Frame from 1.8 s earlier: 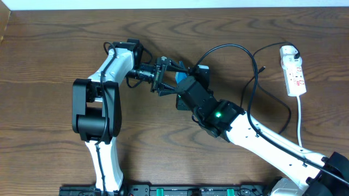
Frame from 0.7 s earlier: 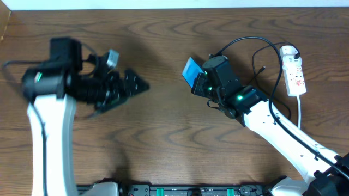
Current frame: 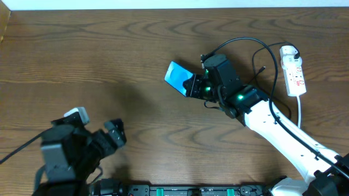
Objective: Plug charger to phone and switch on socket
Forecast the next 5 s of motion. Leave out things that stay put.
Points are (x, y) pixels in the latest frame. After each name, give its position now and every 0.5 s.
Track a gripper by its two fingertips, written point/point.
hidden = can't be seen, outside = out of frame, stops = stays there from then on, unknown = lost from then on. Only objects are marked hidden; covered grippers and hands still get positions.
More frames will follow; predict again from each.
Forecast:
blue-screen smartphone: (181, 79) (206, 81) (206, 76) (198, 70) (187, 75) (176, 79) (171, 82) (167, 87) (165, 87) (165, 87) (159, 81)
robot's left gripper: (95, 130)/(122, 118) (128, 110)/(135, 90) (156, 86)/(155, 68) (167, 96)/(167, 94) (160, 112)/(162, 106) (149, 93)/(144, 81) (160, 89)/(157, 78) (166, 80)/(166, 73) (172, 84)/(172, 81) (170, 82)/(170, 81) (166, 84)/(166, 83)
robot's right gripper: (184, 83)/(184, 83) (214, 86)/(214, 86) (210, 66)/(210, 66) (202, 78)/(202, 78) (194, 82)/(194, 82) (181, 90)/(181, 90) (176, 93)/(176, 93) (172, 97)/(172, 97) (172, 96)/(172, 96) (172, 96)/(172, 97) (170, 93)/(174, 103)

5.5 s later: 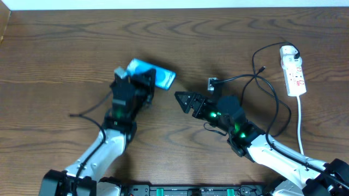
blue-screen smartphone: (151, 74) (171, 62) (179, 74) (185, 82) stops
black charger cable: (262, 89) (262, 89) (262, 89) (262, 89) (262, 89) (262, 89) (262, 89) (261, 89) (259, 96) stops
robot's left gripper: (154, 67)/(154, 66) (176, 62)/(176, 61) (190, 80)/(190, 80) stops
robot's right gripper: (176, 93)/(187, 100) (194, 101)/(208, 109) (212, 95)/(224, 100) (254, 86)/(279, 100) (252, 84)/(271, 96) (240, 76)/(256, 87) (236, 82)/(250, 91) (238, 85)/(238, 85) (220, 108)/(233, 109) (223, 94)/(234, 97) (229, 98)/(229, 98)

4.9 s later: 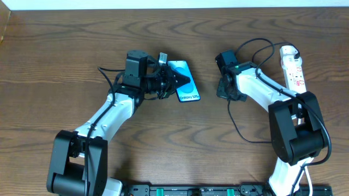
blue-screen smartphone: (184, 81) (183, 71) (189, 64) (197, 63) stops
black charger cable: (258, 96) (259, 96) (257, 101) (252, 105) (251, 103) stops
robot's left gripper: (189, 80)/(189, 79) (188, 70)/(189, 69) (195, 60)/(196, 60) (203, 61)/(203, 61) stops
robot's right gripper: (229, 98)/(229, 98) (223, 97)/(223, 97) (226, 113)/(226, 113) (207, 126)/(207, 126) (208, 119)/(208, 119) (207, 116)/(207, 116) (207, 115)/(207, 115) (207, 114)/(207, 114) (207, 113)/(207, 113) stops

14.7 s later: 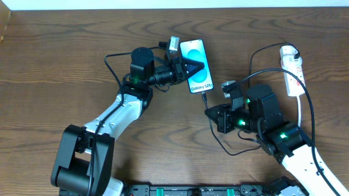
robot's right gripper: (207, 112)/(207, 112) (207, 112)/(207, 112) (207, 112)/(207, 112) (207, 112)/(207, 112) (207, 113)/(207, 113) (206, 112)/(206, 112) (206, 111)/(206, 111) (206, 110)/(206, 110) (206, 105)/(208, 104) (204, 105)/(211, 101) (202, 98)/(203, 98)

